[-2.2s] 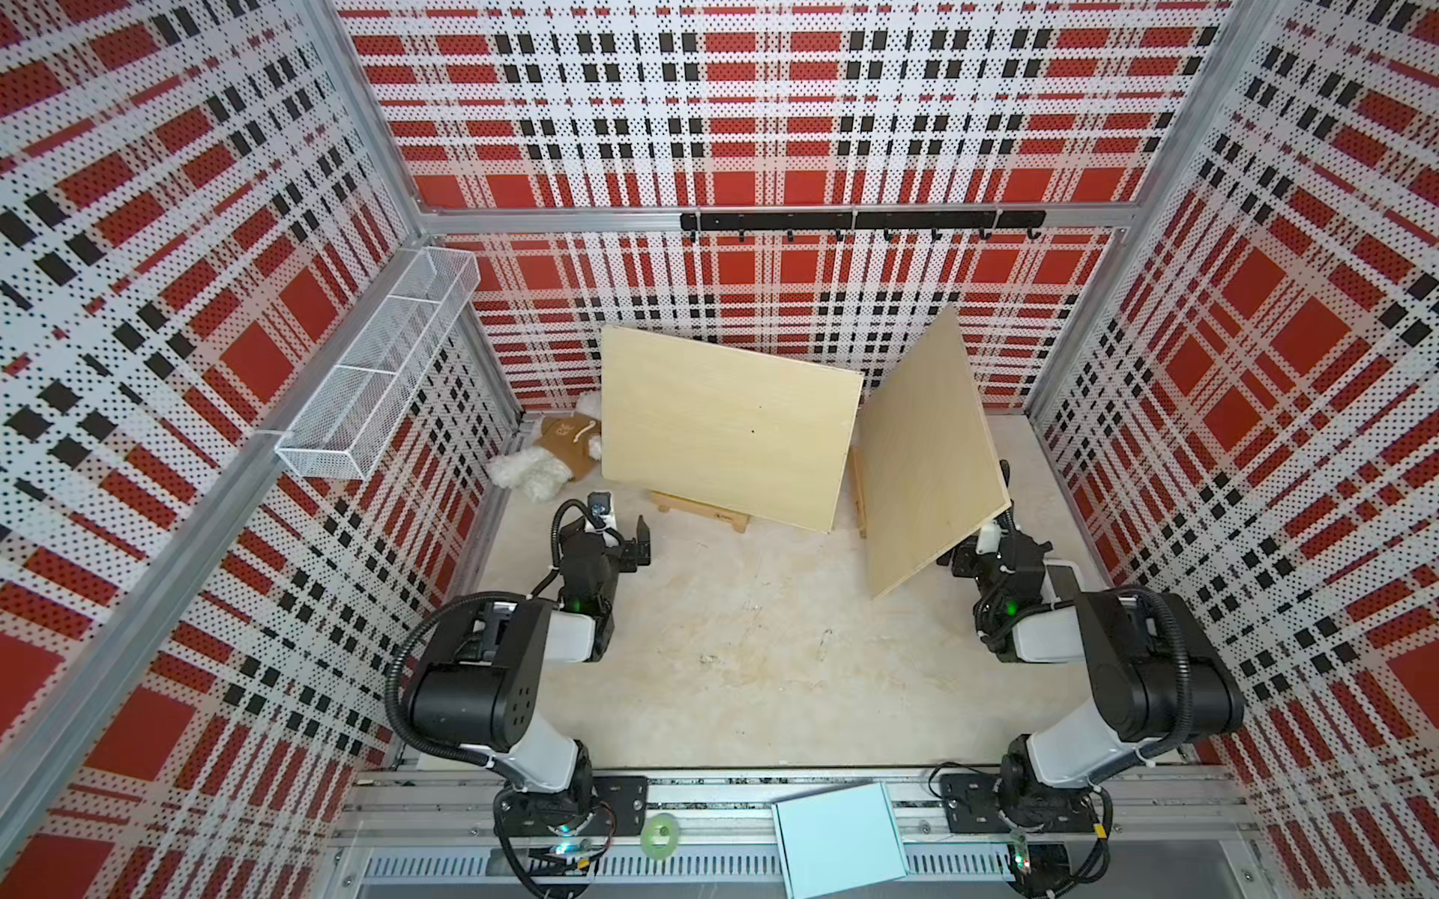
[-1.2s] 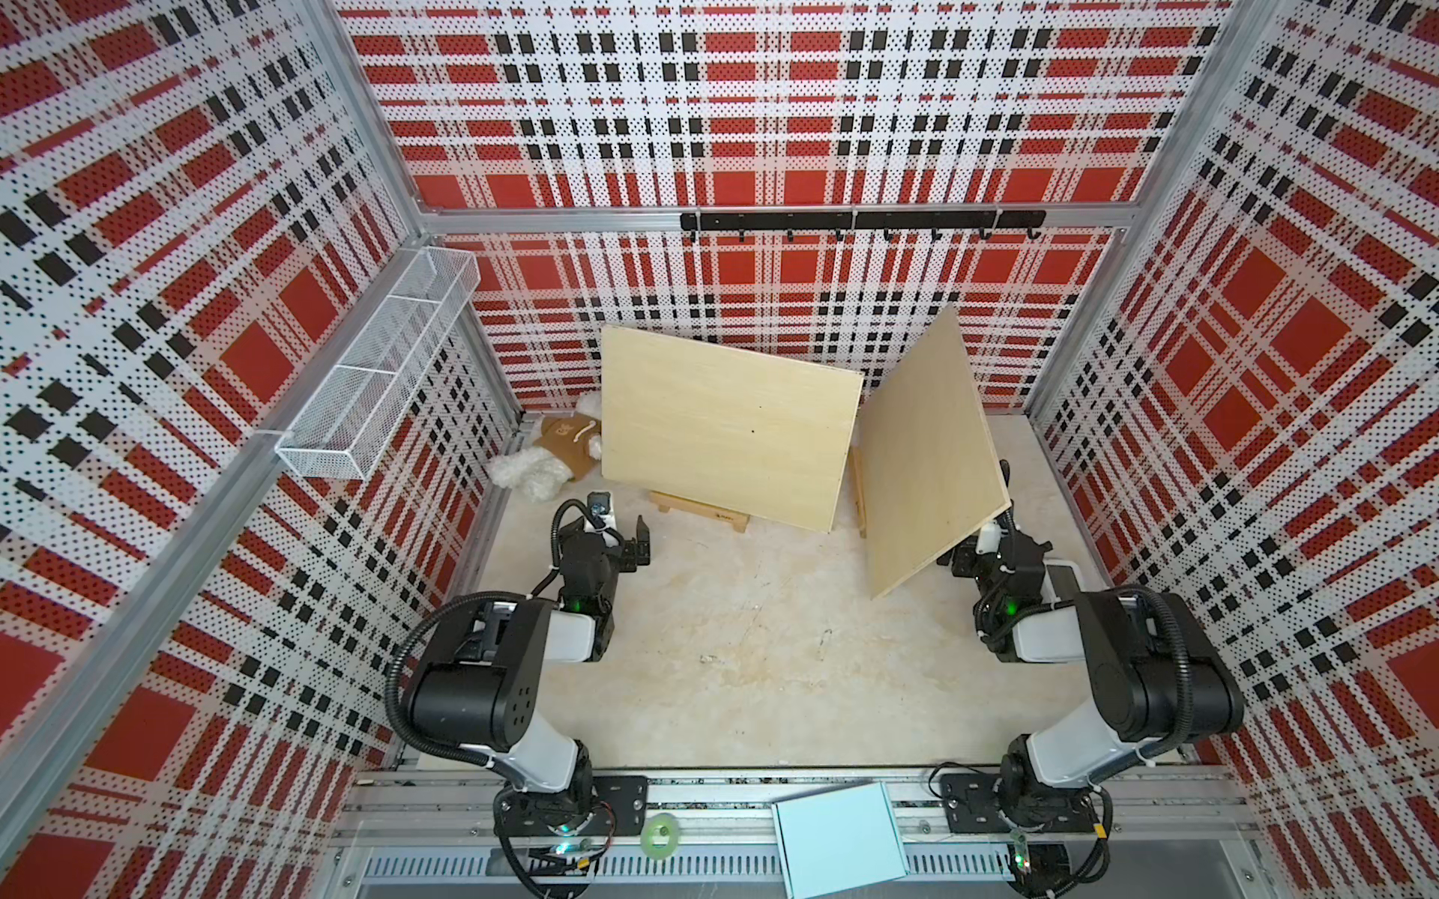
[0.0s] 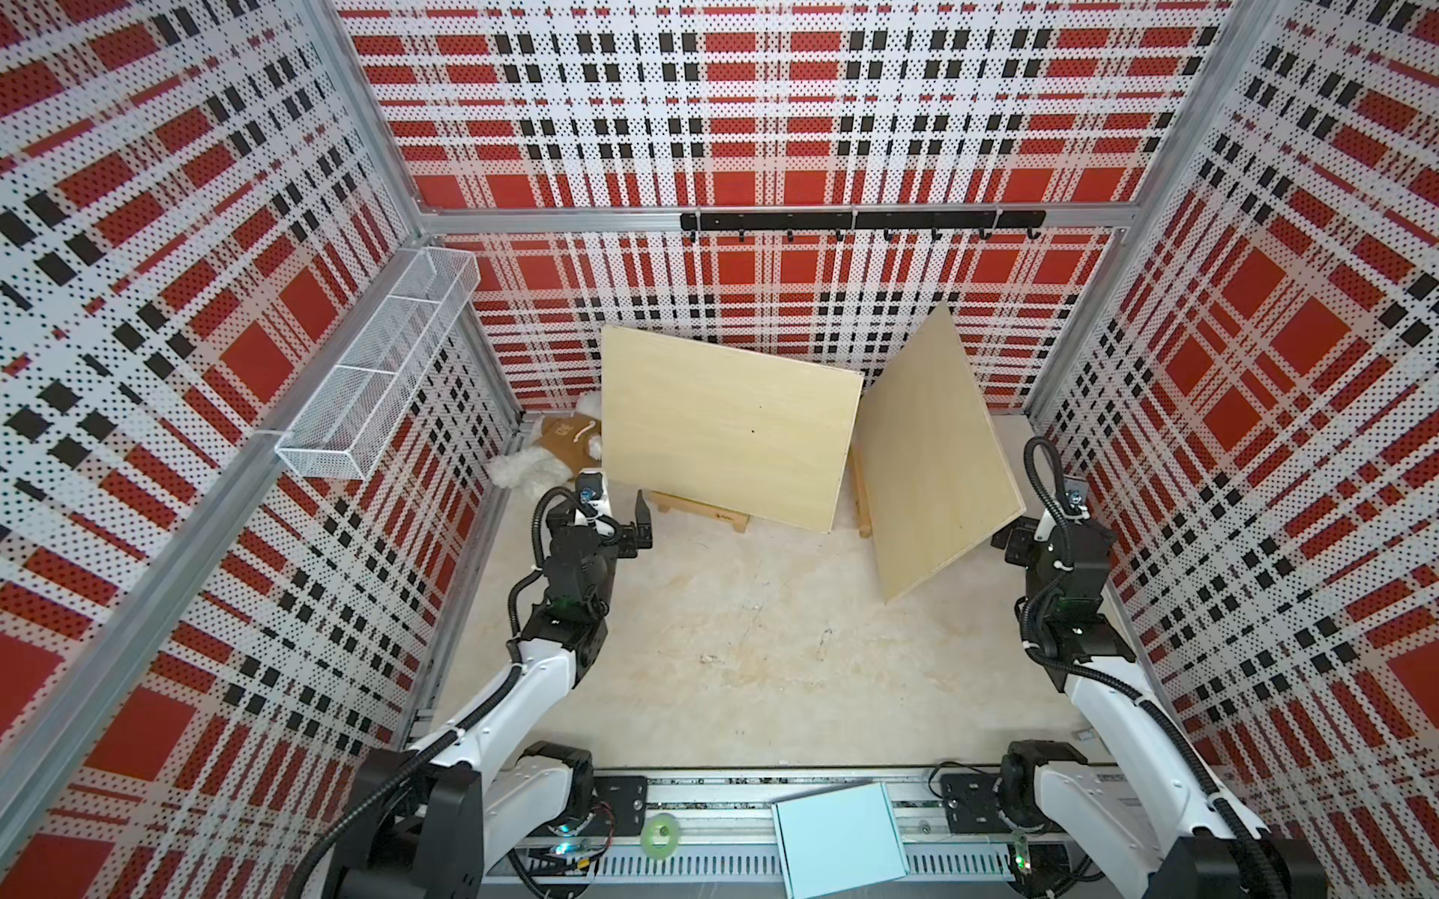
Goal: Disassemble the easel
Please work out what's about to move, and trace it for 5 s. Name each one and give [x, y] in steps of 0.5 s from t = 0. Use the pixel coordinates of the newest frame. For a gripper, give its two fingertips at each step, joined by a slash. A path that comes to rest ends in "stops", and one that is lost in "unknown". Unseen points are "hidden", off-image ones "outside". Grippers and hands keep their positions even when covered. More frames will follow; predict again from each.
plain plywood board: [931, 456] [931, 456] [931, 456] [931, 456] [929, 453] [930, 455] [957, 460] [978, 448] [979, 417] [972, 378] [930, 336]
robot's left gripper: [578, 495]/[640, 494] [565, 479]/[628, 469] [661, 479]/[716, 483] [831, 529]/[867, 548] [857, 540]/[890, 554] [857, 541]/[889, 553] [848, 533]/[879, 542] [856, 523]/[887, 532] [879, 496]/[909, 501] [875, 485]/[905, 489] [815, 435]/[837, 440]
robot's right gripper: [1015, 504]/[1084, 518] [1089, 504]/[1166, 538] [1033, 398]/[1105, 410] [960, 410]/[1001, 420] [962, 423]/[972, 425] [961, 421]/[965, 422] [994, 422]/[999, 423] [1013, 429]/[1018, 431] [1032, 412]/[1036, 414] [1042, 398]/[1046, 399] [1013, 363]/[1015, 364]

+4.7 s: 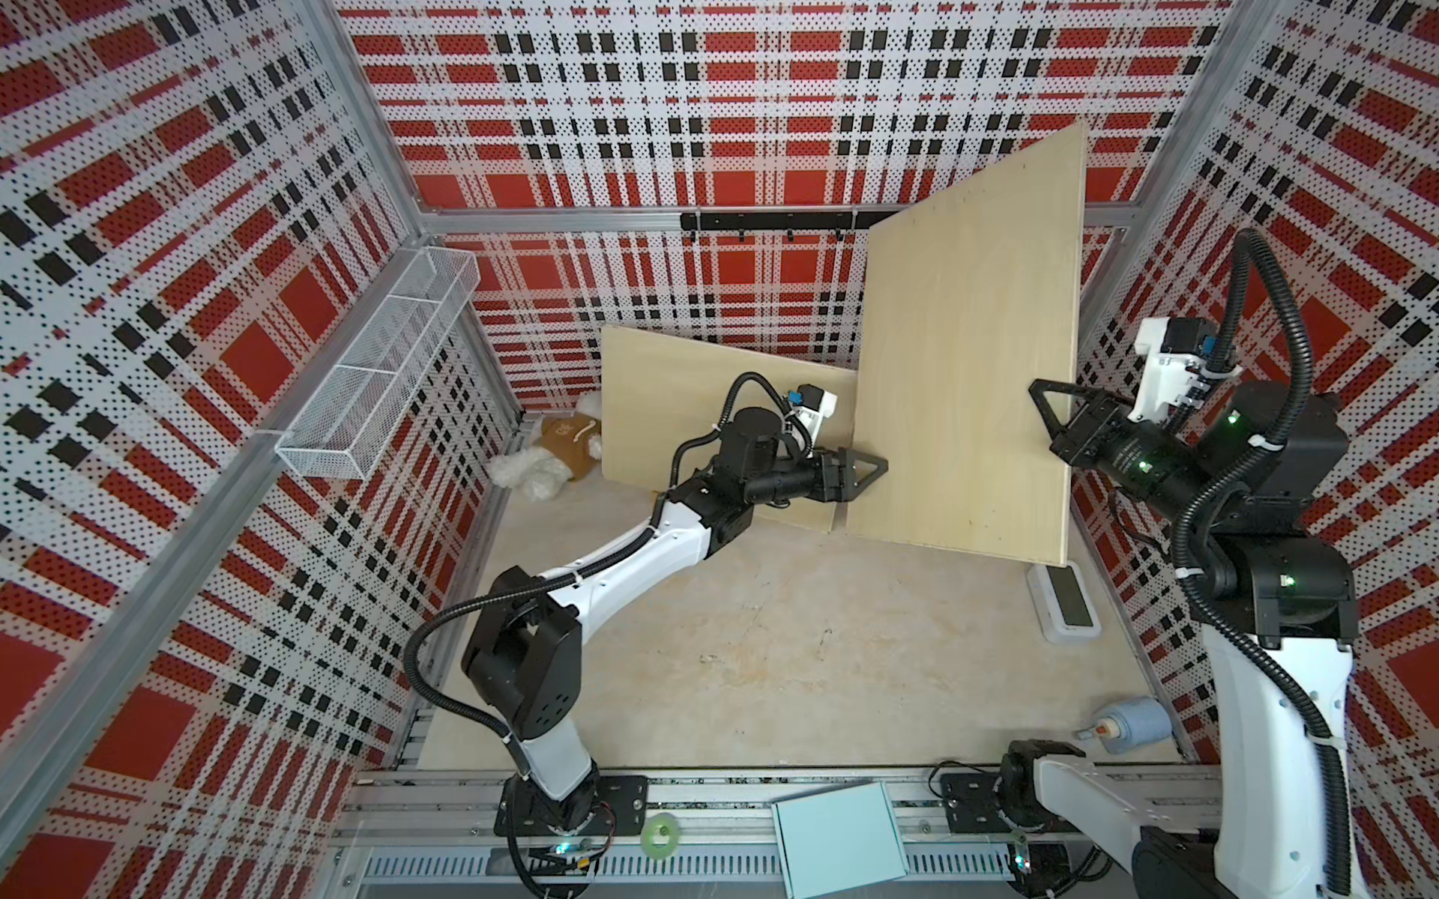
plain plywood board: [969, 362] [904, 324] [862, 319] [839, 334] [807, 373] [768, 378] [728, 372] [703, 383] [697, 412] [681, 414] [679, 415]
robot's left gripper: [856, 462]/[885, 466] [787, 419]/[805, 426] [742, 408]/[751, 412] [732, 390]/[738, 390] [723, 396]/[724, 394] [713, 399]/[713, 398] [692, 401]/[692, 399] [640, 394]/[639, 391] [652, 426]/[652, 422] [635, 431]/[635, 427] [637, 433]/[637, 430]
robot's right gripper: [1033, 383]/[1036, 385] [996, 349]/[998, 350] [965, 347]/[965, 347] [949, 355]/[949, 355] [905, 379]/[905, 380] [897, 369]/[897, 377] [930, 347]/[940, 362] [901, 398]/[913, 412] [854, 429]/[863, 446] [854, 442]/[860, 460] [811, 444]/[815, 458]

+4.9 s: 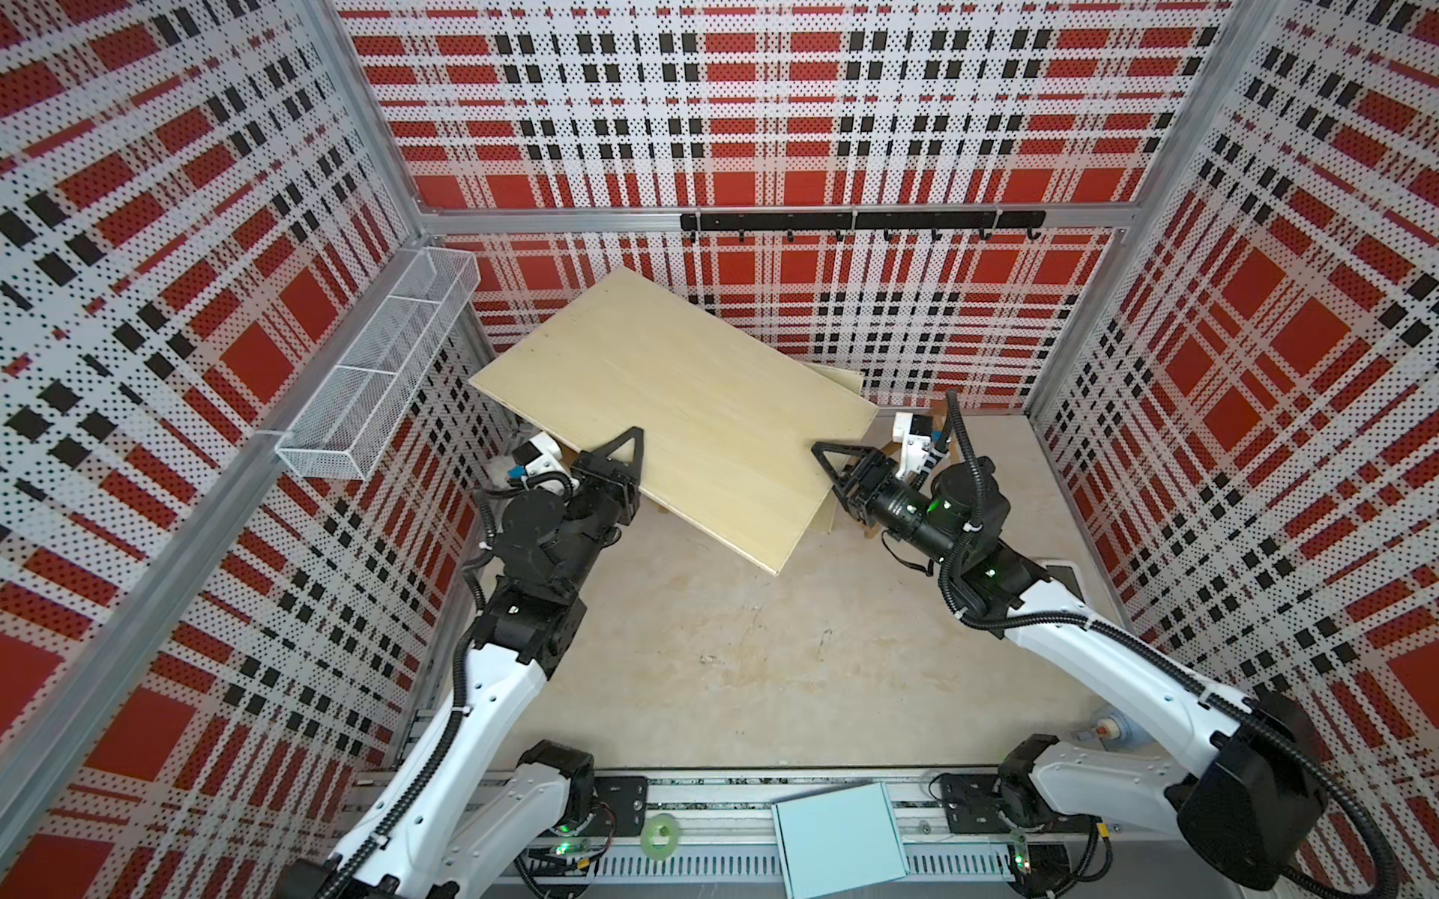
plain plywood board: [681, 416] [673, 417] [676, 437] [681, 473] [663, 547] [630, 623] [609, 631] [603, 636] [596, 649] [592, 660] [591, 661]
robot's left gripper: [638, 433]/[637, 429] [627, 450]/[626, 435] [624, 485]/[643, 454] [549, 517]/[588, 492] [542, 529]/[589, 505] [570, 527]/[615, 506] [624, 552]/[660, 533] [643, 581]/[671, 558] [644, 574]/[671, 551] [644, 572]/[671, 550] [646, 560]/[676, 541]
robot's right gripper: [815, 446]/[822, 462] [814, 430]/[814, 432] [809, 444]/[808, 447] [796, 469]/[797, 472] [754, 514]/[755, 516] [717, 567]/[719, 569] [688, 581]/[690, 582] [693, 593]/[695, 594] [700, 614]/[707, 619] [717, 624]/[730, 632] [749, 615]/[767, 622]

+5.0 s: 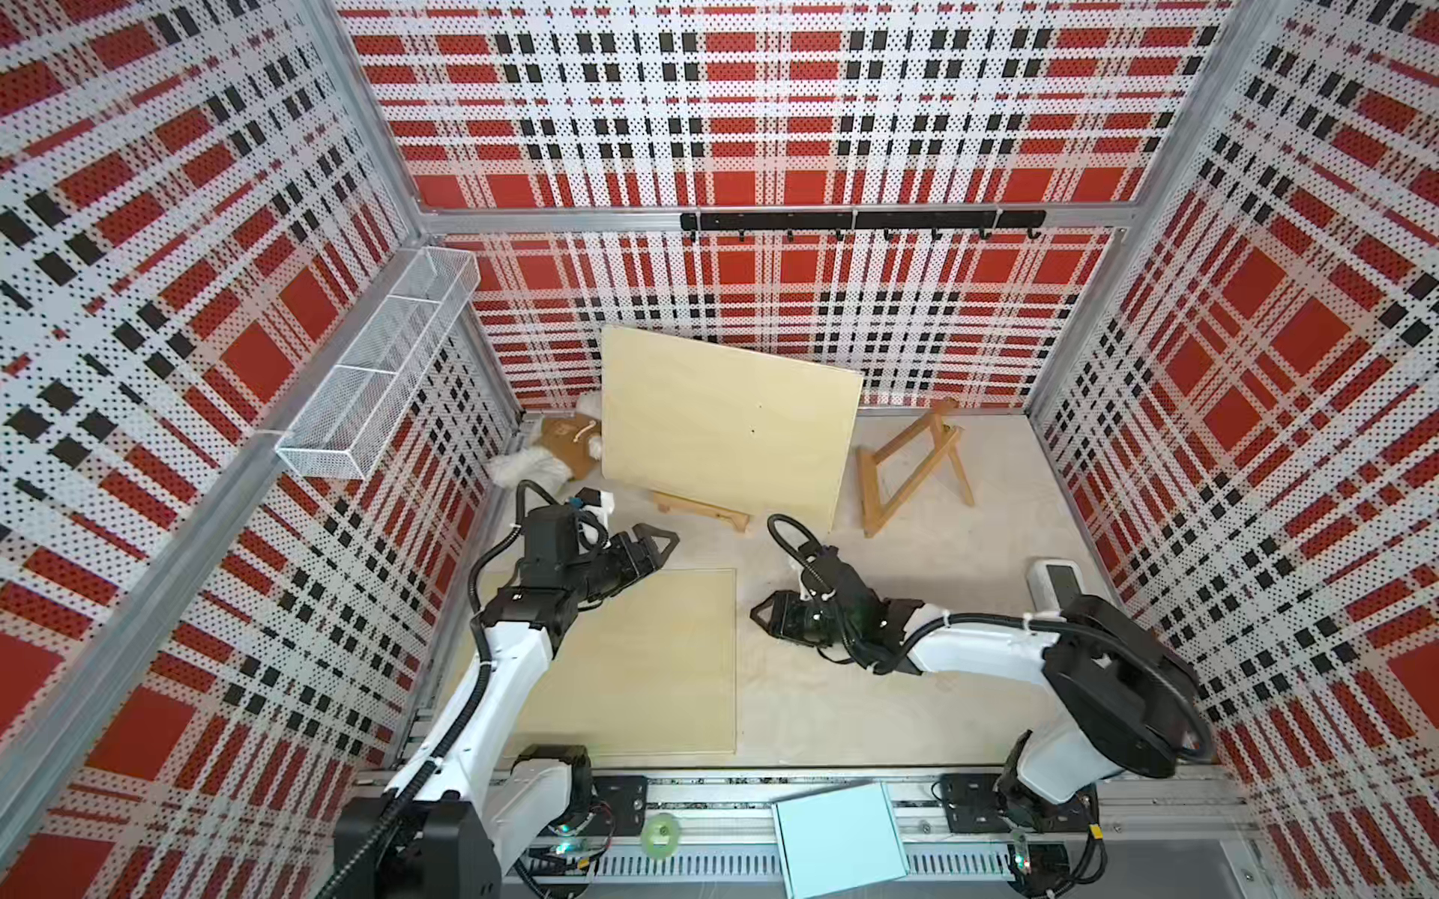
small wooden easel: [908, 465] [908, 465] [908, 465] [908, 465] [908, 465] [908, 465] [914, 470] [919, 493] [890, 539] [862, 563] [848, 564]
robot's left gripper: [647, 558]/[678, 539] [714, 527]/[755, 525] [759, 533]/[800, 537] [764, 525]/[804, 529] [764, 523]/[805, 527] [761, 521]/[801, 525] [761, 519]/[800, 524] [767, 501]/[805, 517] [845, 495]/[878, 536] [848, 498]/[868, 526] [851, 521]/[859, 532]
robot's right gripper: [753, 612]/[771, 617] [830, 517]/[851, 518] [889, 455]/[911, 462] [915, 427]/[948, 434] [935, 433]/[970, 445] [931, 438]/[958, 446] [937, 436]/[944, 438] [962, 455]/[969, 456] [950, 505]/[955, 505] [929, 514]/[932, 513] [918, 513]/[934, 507]

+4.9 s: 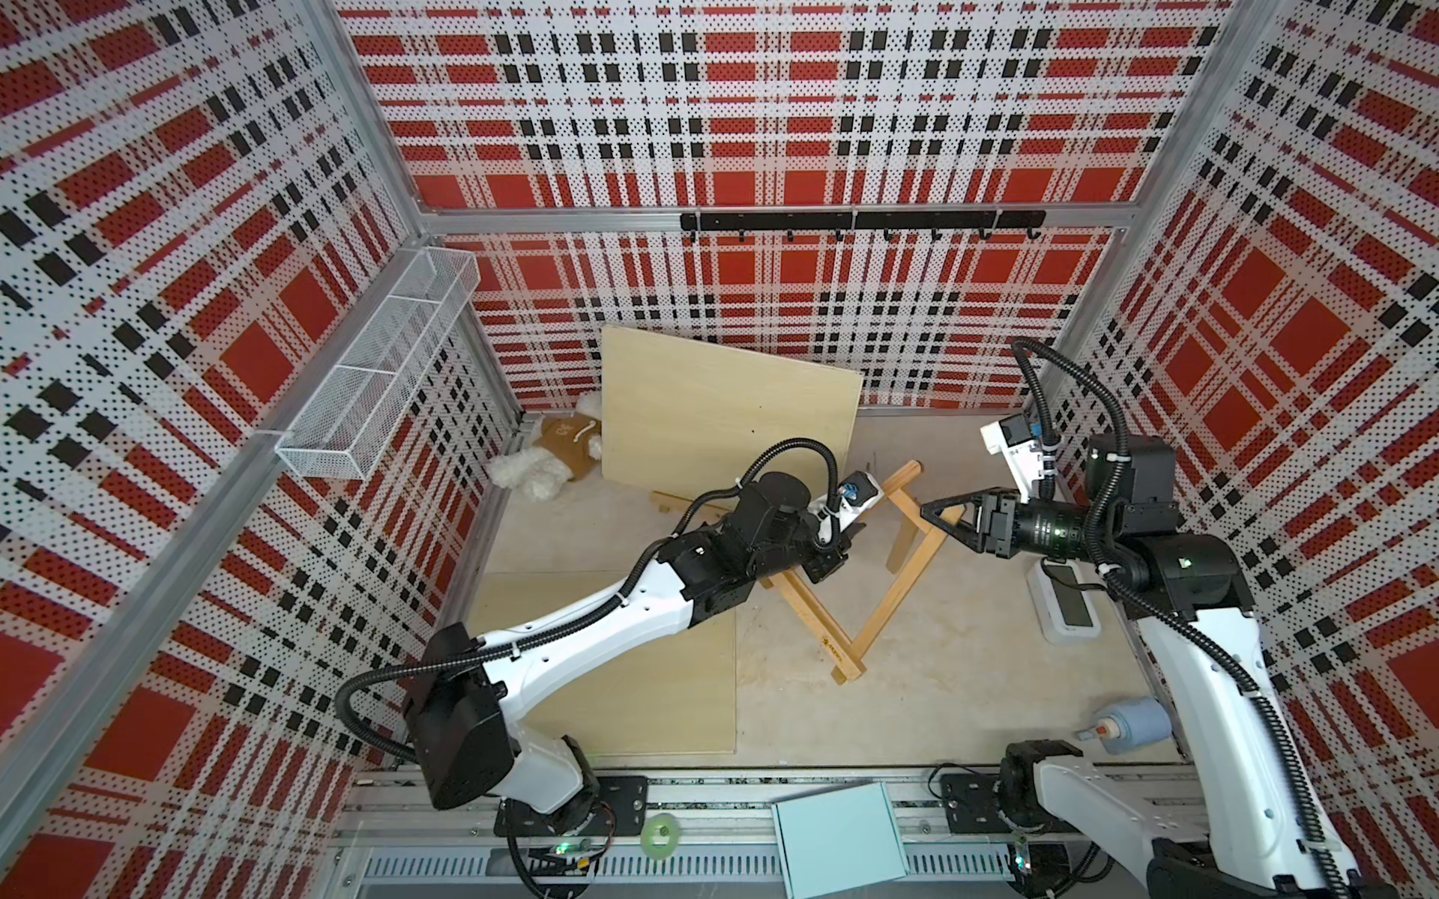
small wooden easel: [854, 566] [821, 553] [826, 558] [825, 555] [824, 548] [827, 548] [823, 546] [810, 549] [794, 571] [802, 622] [814, 648]
robot's left gripper: [855, 516]/[863, 527] [809, 508]/[818, 516] [820, 511]/[829, 521] [817, 505]/[825, 514] [821, 494]/[830, 502] [822, 495]/[831, 503] [814, 493]/[823, 500] [804, 498]/[814, 504] [775, 535]/[786, 541] [754, 613]/[766, 615] [786, 621]/[798, 623]
robot's right gripper: [922, 511]/[932, 509] [924, 492]/[944, 488] [880, 506]/[900, 503] [859, 516]/[873, 513] [819, 532]/[828, 528] [805, 525]/[811, 525] [815, 528]/[825, 527] [804, 540]/[810, 540] [866, 526]/[892, 524] [895, 524]/[926, 521] [904, 536]/[935, 533]

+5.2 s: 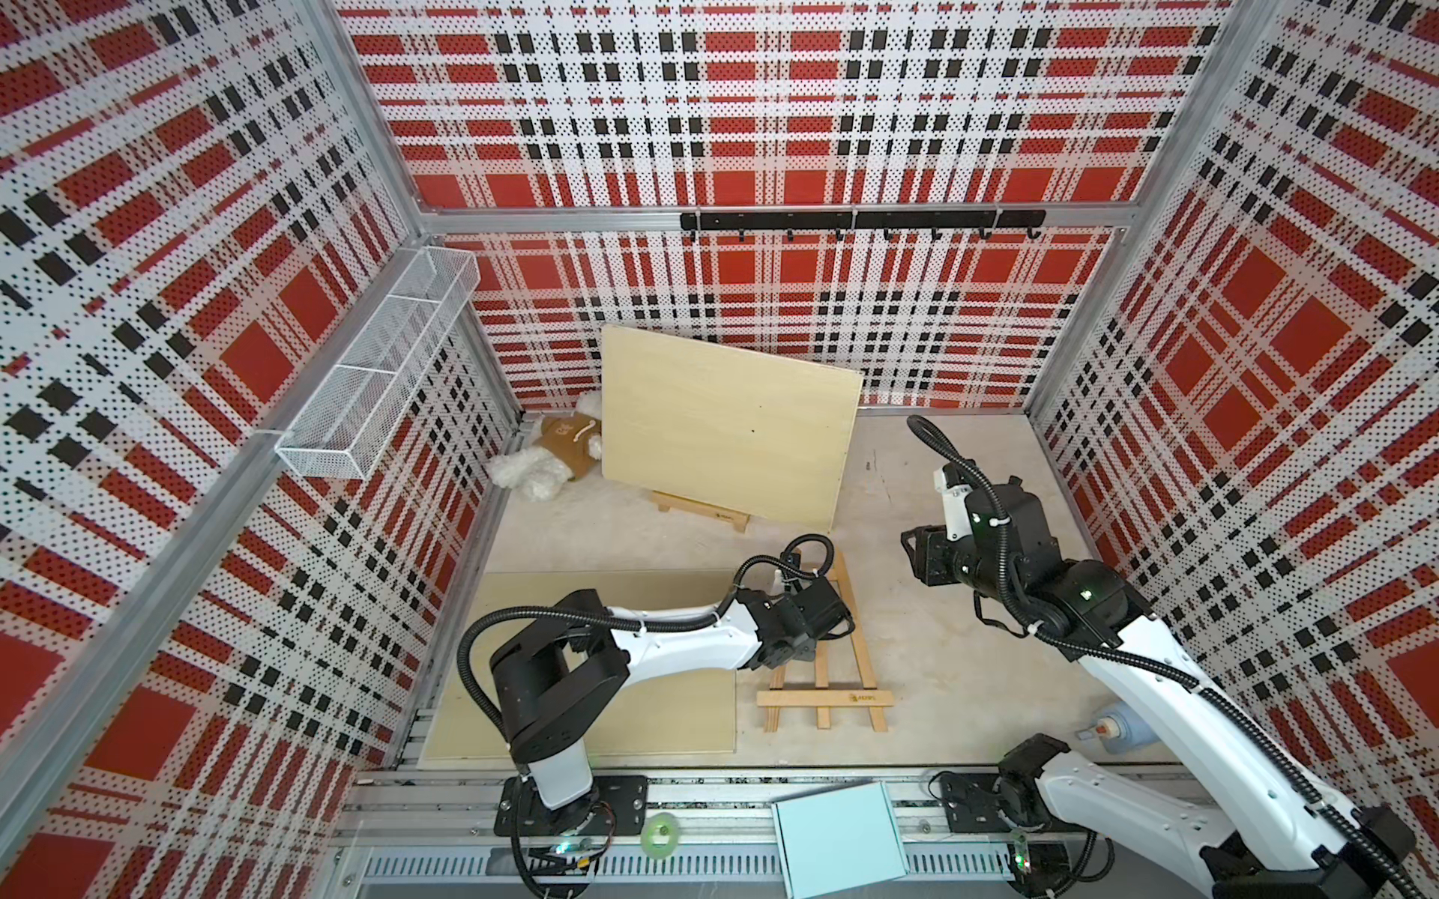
robot's left gripper: [781, 628]/[792, 629] [766, 627]/[786, 629] [738, 583]/[774, 583] [657, 531]/[689, 514] [630, 514]/[645, 490] [635, 493]/[648, 472] [641, 494]/[653, 472] [641, 494]/[654, 471] [647, 482]/[657, 460] [648, 477]/[658, 455] [645, 453]/[654, 433]
robot's right gripper: [903, 537]/[933, 534] [893, 541]/[921, 538] [888, 512]/[917, 514] [855, 461]/[885, 467] [831, 439]/[855, 443] [818, 438]/[834, 437] [822, 440]/[825, 438] [818, 435]/[819, 433] [823, 423]/[824, 422] [827, 419]/[829, 418] [841, 409]/[842, 408]

